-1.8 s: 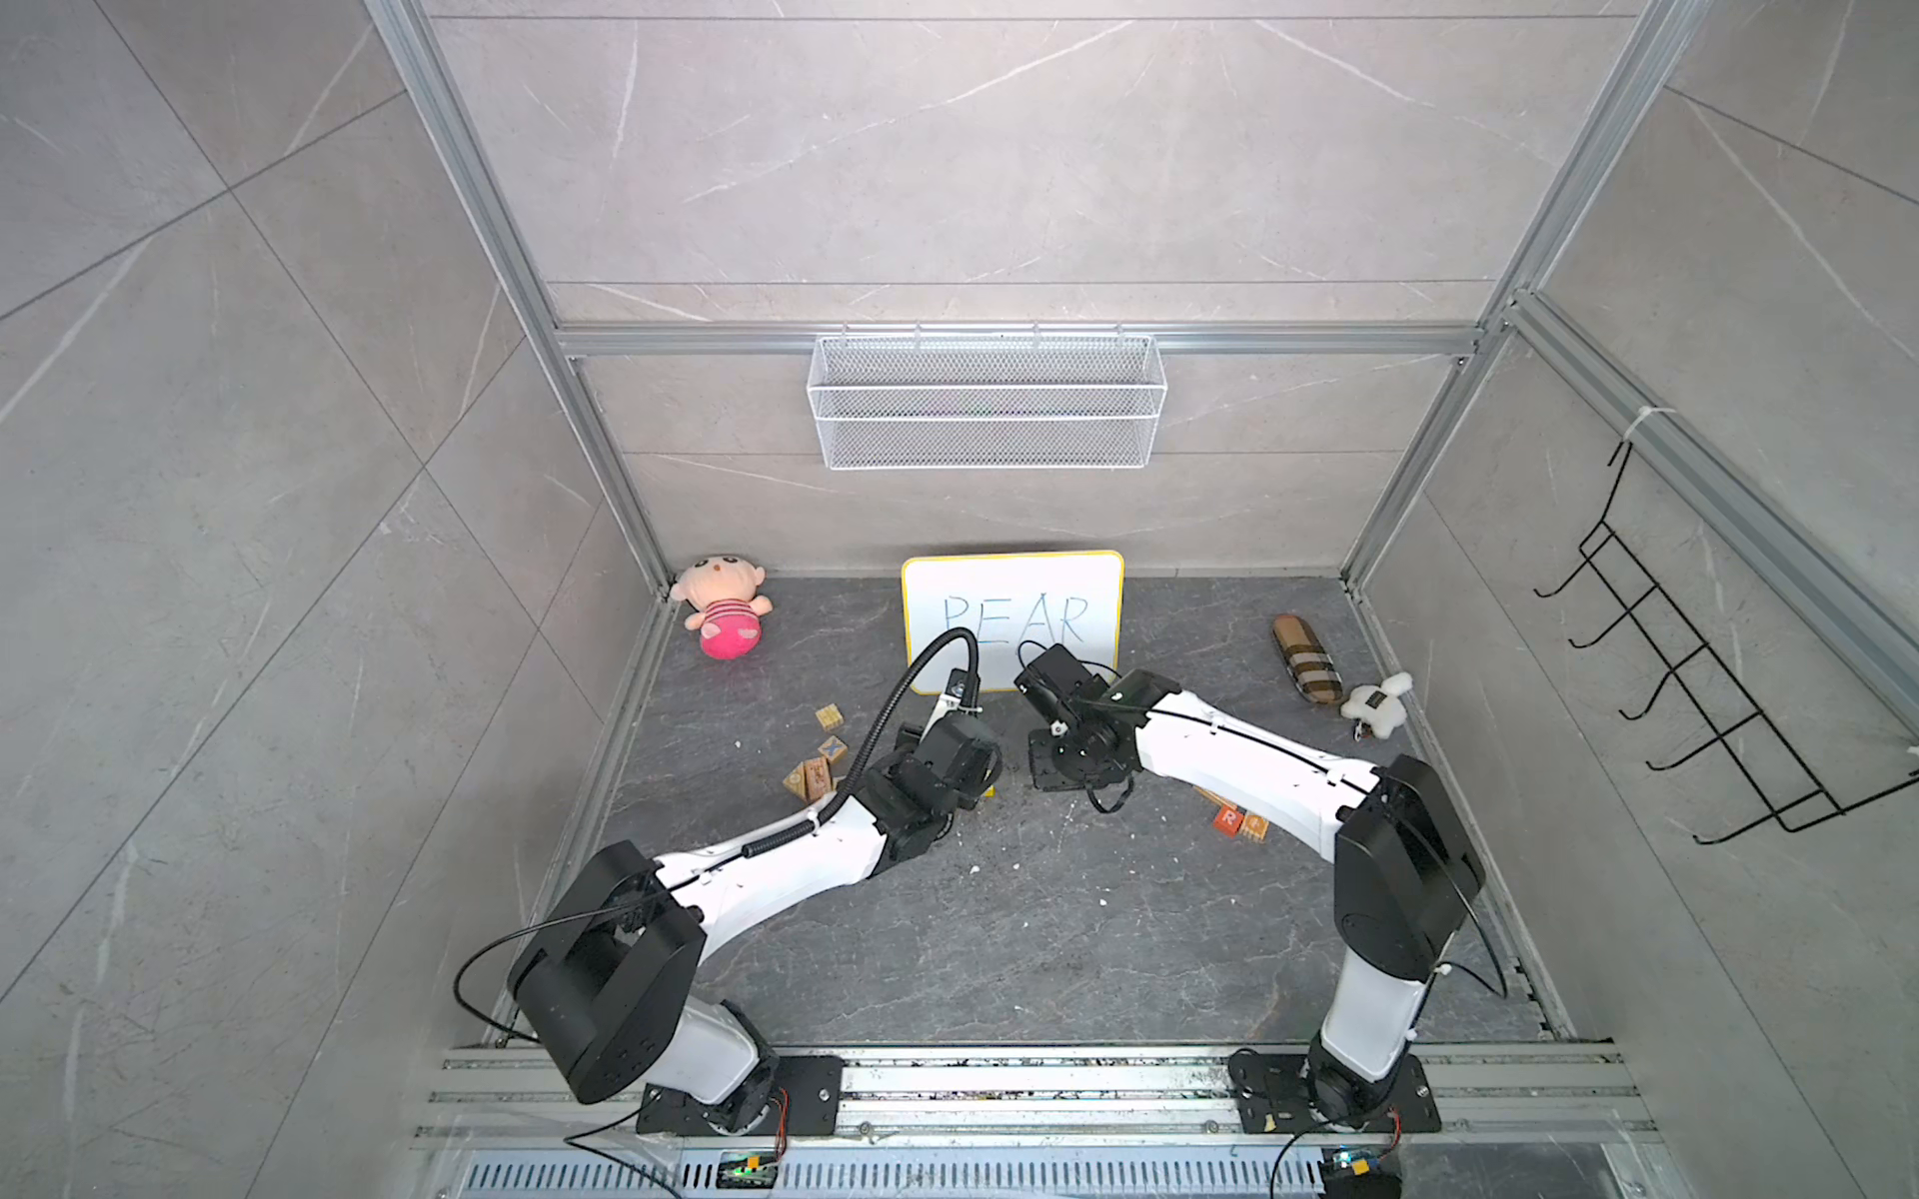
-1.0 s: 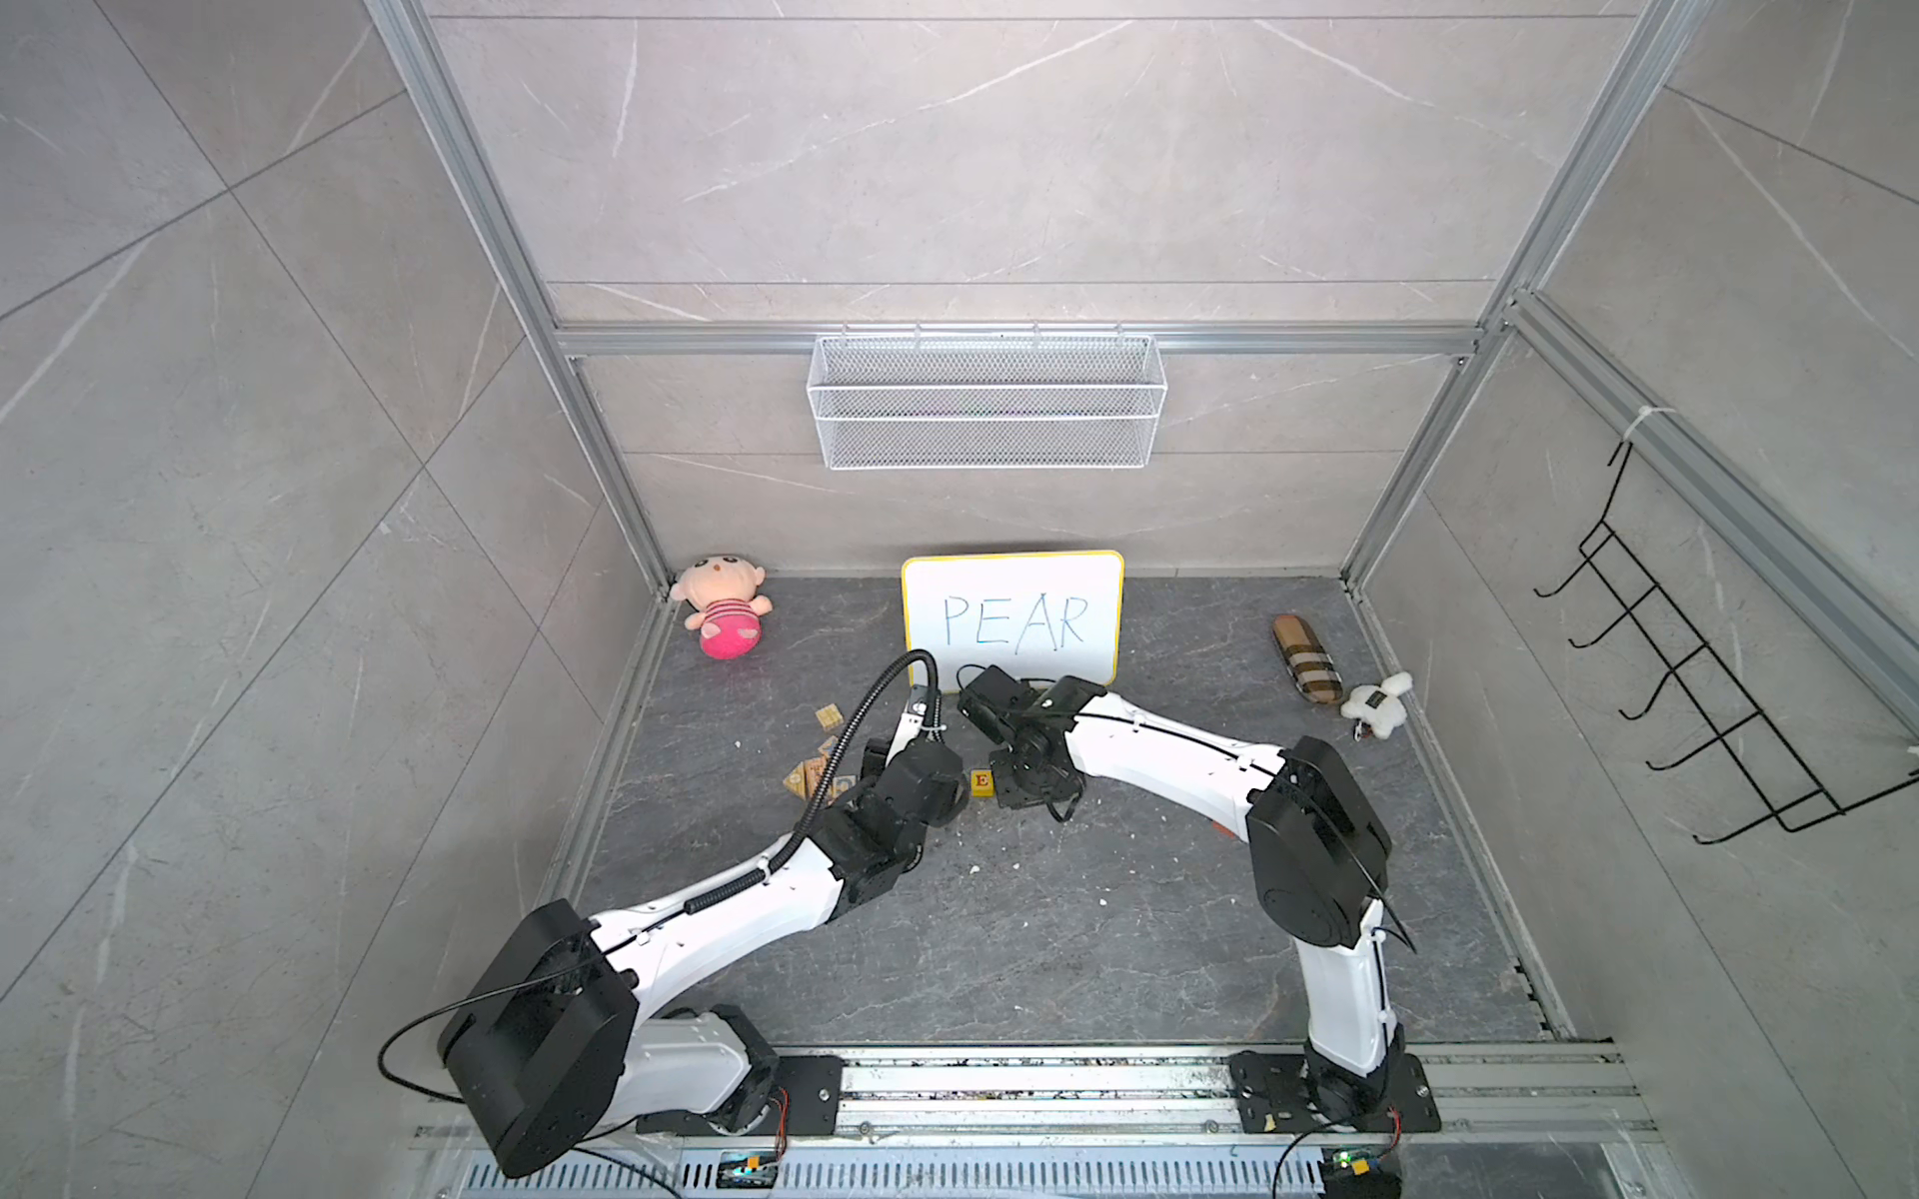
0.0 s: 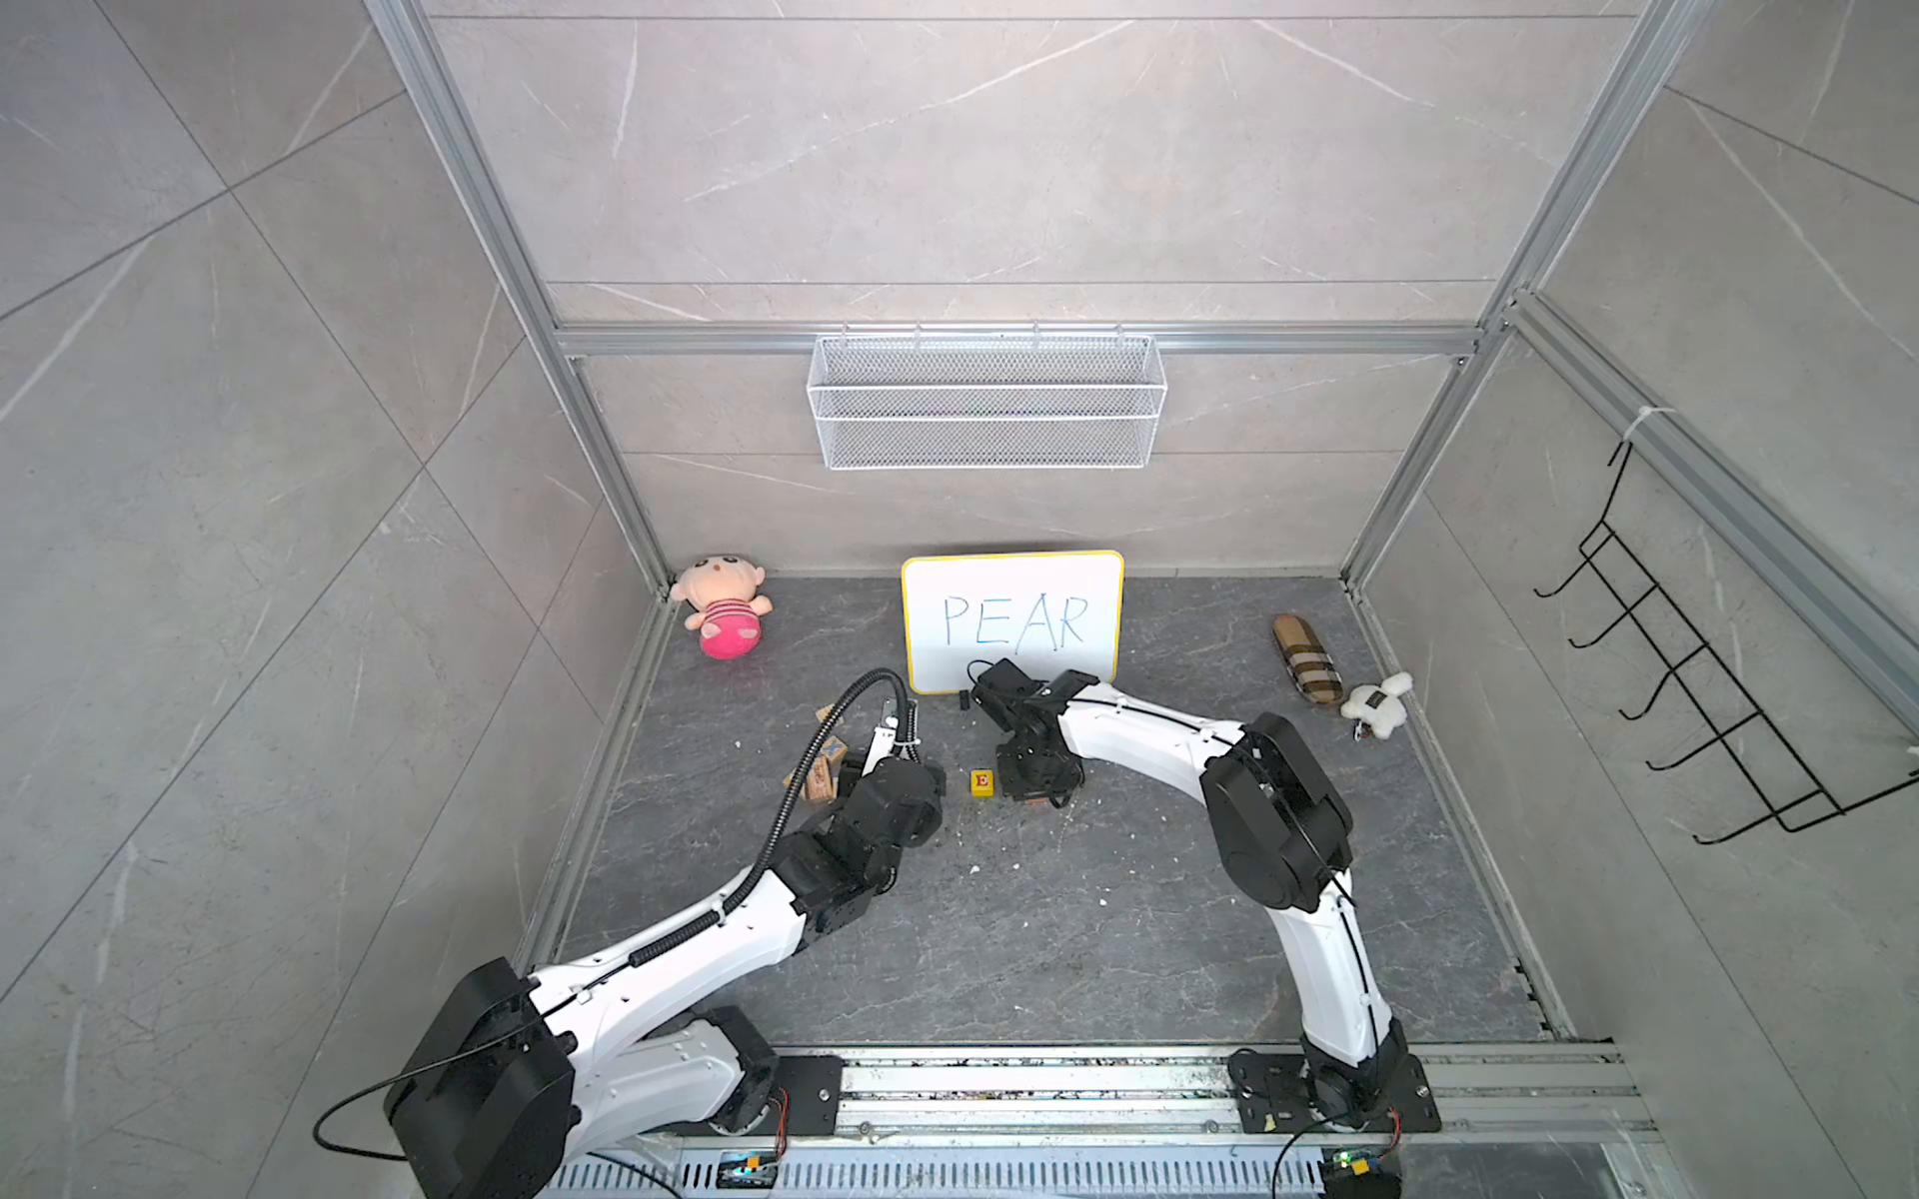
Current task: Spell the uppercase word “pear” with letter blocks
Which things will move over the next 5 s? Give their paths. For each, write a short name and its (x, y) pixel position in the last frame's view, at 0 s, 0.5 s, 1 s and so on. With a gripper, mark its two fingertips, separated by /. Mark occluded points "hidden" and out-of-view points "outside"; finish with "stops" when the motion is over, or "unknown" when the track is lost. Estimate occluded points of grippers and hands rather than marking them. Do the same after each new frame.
robot's left gripper: (877, 750)/(926, 757) (877, 749)/(927, 757) (878, 750)/(928, 757) (879, 750)/(928, 758) (905, 731)/(972, 751) (1043, 745)/(1096, 796) (1042, 752)/(1094, 804) stops
robot's right gripper: (1024, 790)/(1044, 787) (1025, 783)/(1046, 781) (1023, 783)/(1048, 780) (1011, 782)/(1059, 777) (1032, 745)/(1085, 744) (1180, 804)/(1234, 820) (1201, 805)/(1250, 827) stops

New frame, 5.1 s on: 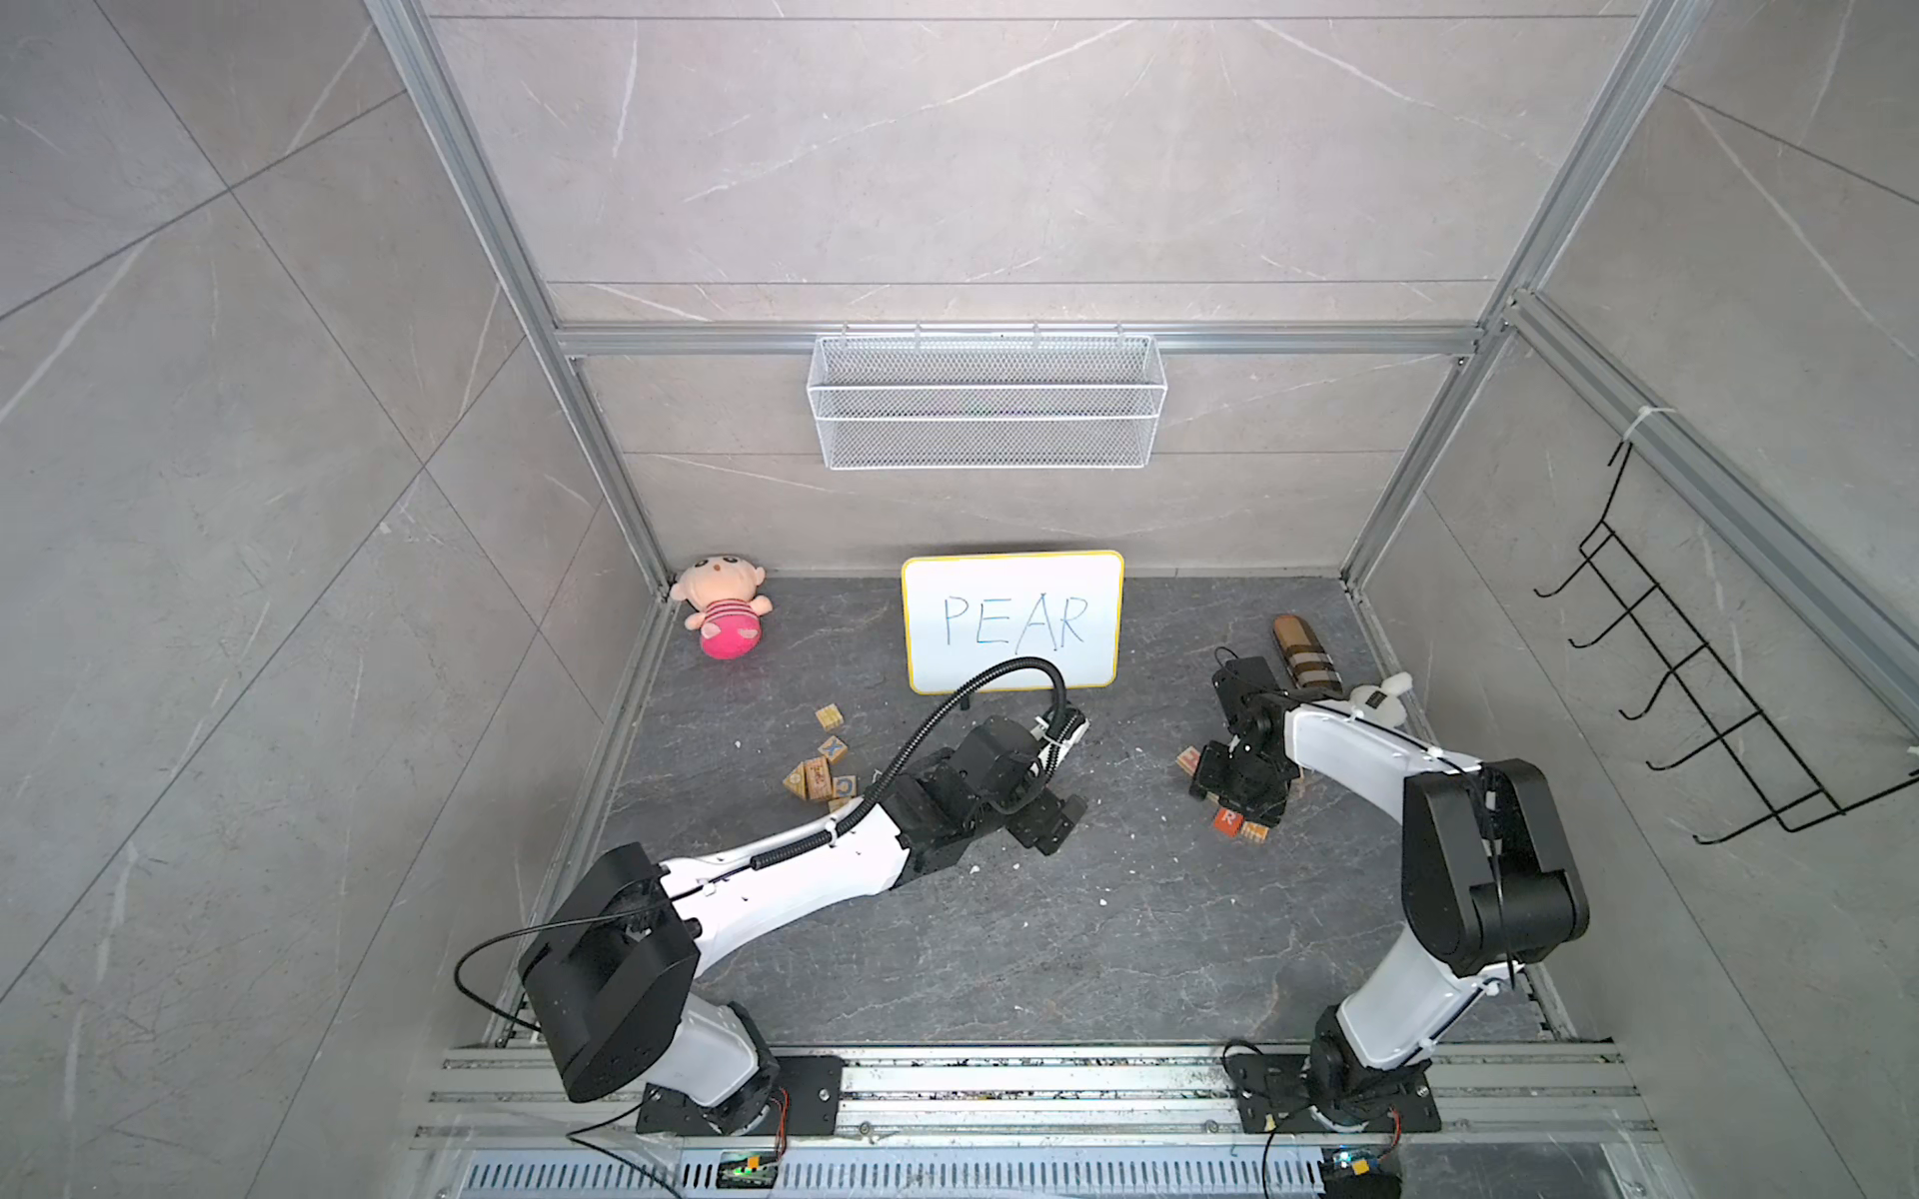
red letter R block: (1226, 818) (1226, 818) (1223, 821) (1221, 821) (1226, 821) (1218, 803) (1142, 780) (1098, 776) (1087, 782) stops
robot's left gripper: (1028, 752)/(1082, 802) (1027, 751)/(1081, 801) (1026, 751)/(1080, 800) (1026, 751)/(1080, 801) (1027, 752)/(1081, 803) (1026, 751)/(1080, 802) (992, 747)/(1053, 795) (968, 744)/(1033, 787) stops
robot's right gripper: (1201, 799)/(1247, 817) (1212, 816)/(1257, 833) (1199, 814)/(1239, 826) (1210, 813)/(1238, 821) (1217, 813)/(1240, 820) (1210, 799)/(1232, 806) (1124, 753)/(1148, 756) (1083, 772)/(1106, 772) (1073, 777)/(1096, 776) stops

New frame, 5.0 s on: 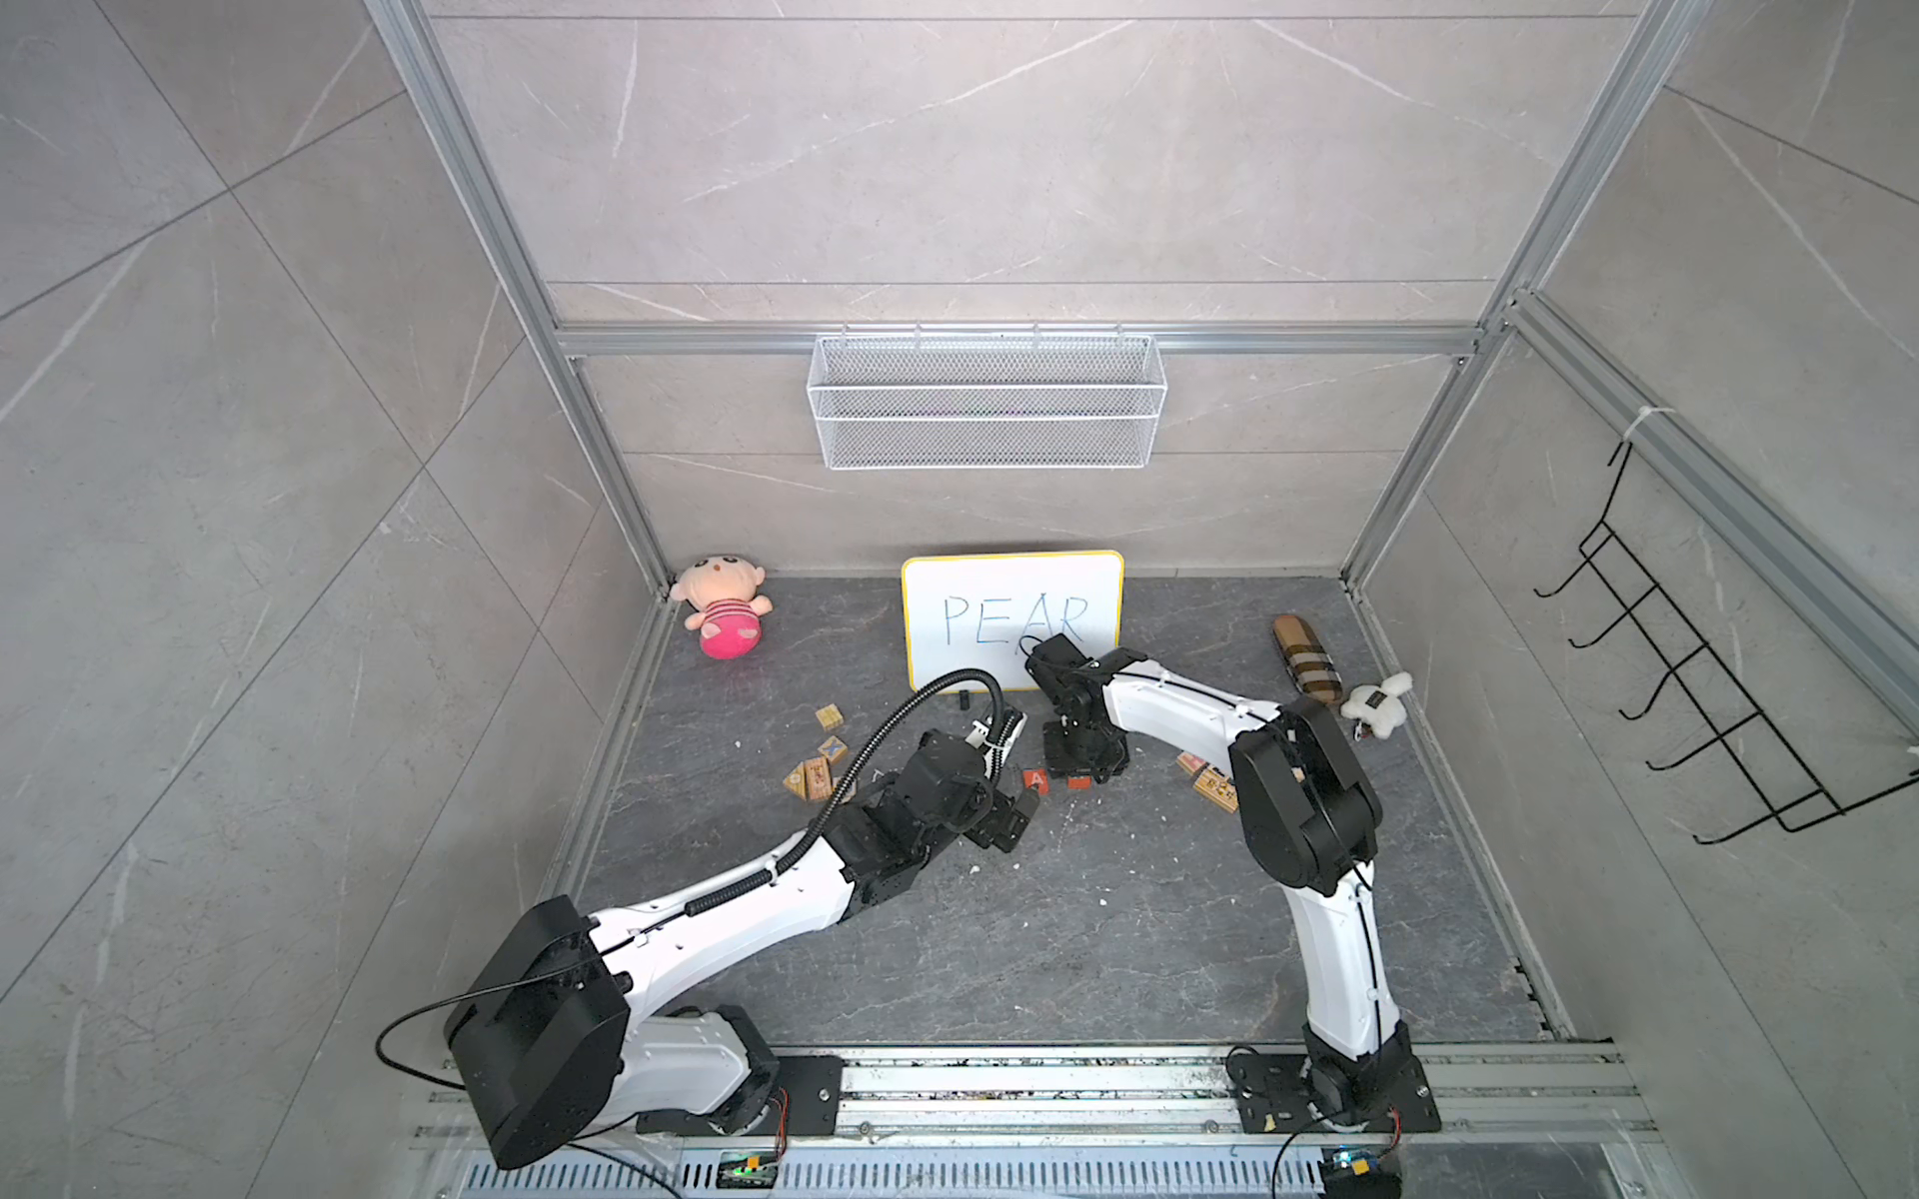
robot's left gripper: (968, 744)/(1033, 788) (968, 744)/(1033, 788) (924, 703)/(997, 734) (778, 709)/(860, 703) (683, 817)/(763, 789) (675, 806)/(754, 781) (684, 791)/(762, 768) (700, 781)/(775, 764) (718, 772)/(792, 762) (701, 760)/(773, 745) (702, 764)/(774, 748)
robot's right gripper: (1062, 772)/(1096, 770) (1056, 772)/(1101, 769) (1058, 717)/(1111, 715) (1111, 703)/(1172, 701) (1200, 709)/(1284, 714) (1232, 727)/(1314, 738) (1230, 728)/(1310, 742) (1210, 729)/(1287, 735) (1198, 742)/(1275, 741) (1200, 742)/(1276, 739) (1203, 729)/(1274, 725)

